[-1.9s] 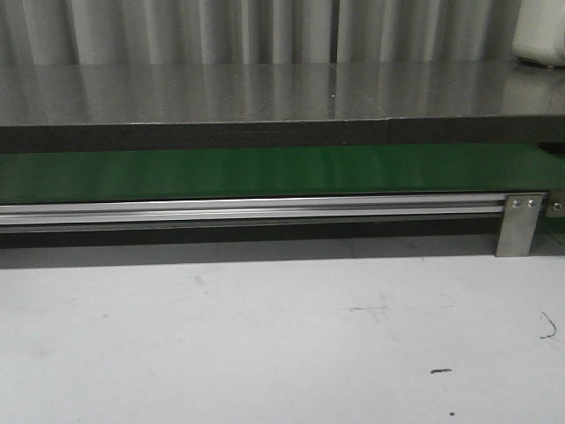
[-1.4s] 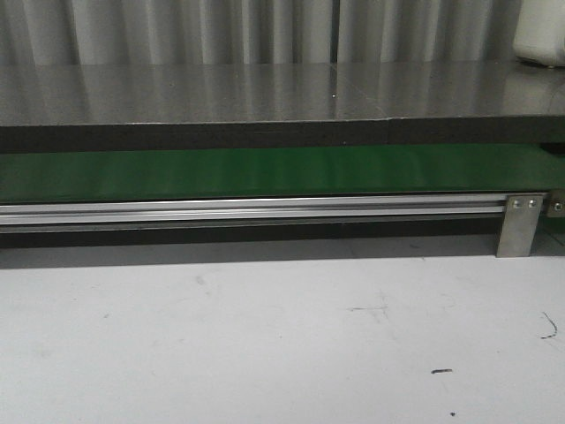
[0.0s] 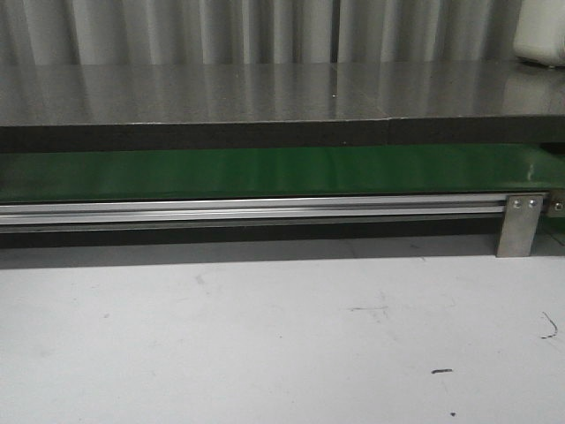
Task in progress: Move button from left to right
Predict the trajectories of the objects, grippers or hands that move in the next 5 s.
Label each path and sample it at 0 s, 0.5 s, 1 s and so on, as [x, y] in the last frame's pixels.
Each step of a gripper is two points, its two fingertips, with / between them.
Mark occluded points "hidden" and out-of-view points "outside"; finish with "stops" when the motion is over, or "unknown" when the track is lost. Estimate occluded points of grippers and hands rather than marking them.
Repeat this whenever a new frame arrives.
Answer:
black push button with orange cap: hidden hidden hidden [25, 163] [60, 163] [94, 162] [130, 162] [165, 161] [200, 161] [236, 159] [269, 159]

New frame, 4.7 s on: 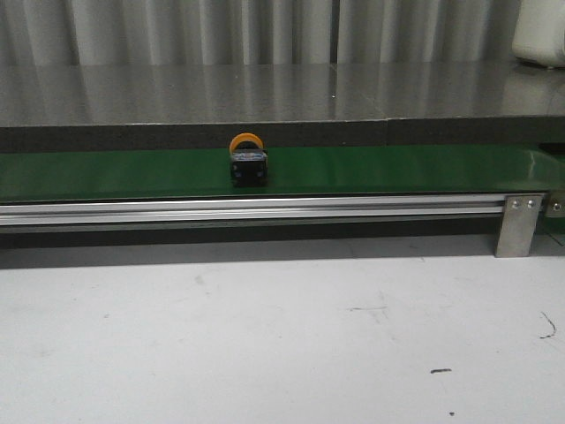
black push button with orange cap: [248, 159] [280, 159] [314, 158] [348, 157] [381, 156] [414, 155] [446, 154] [458, 155] [480, 145] [545, 97] hidden
black robot gripper: outside outside outside outside outside [539, 88]/[563, 87] [447, 133]/[516, 129] [448, 155]/[496, 150] [464, 163]/[494, 159] [528, 117]/[558, 115] outside

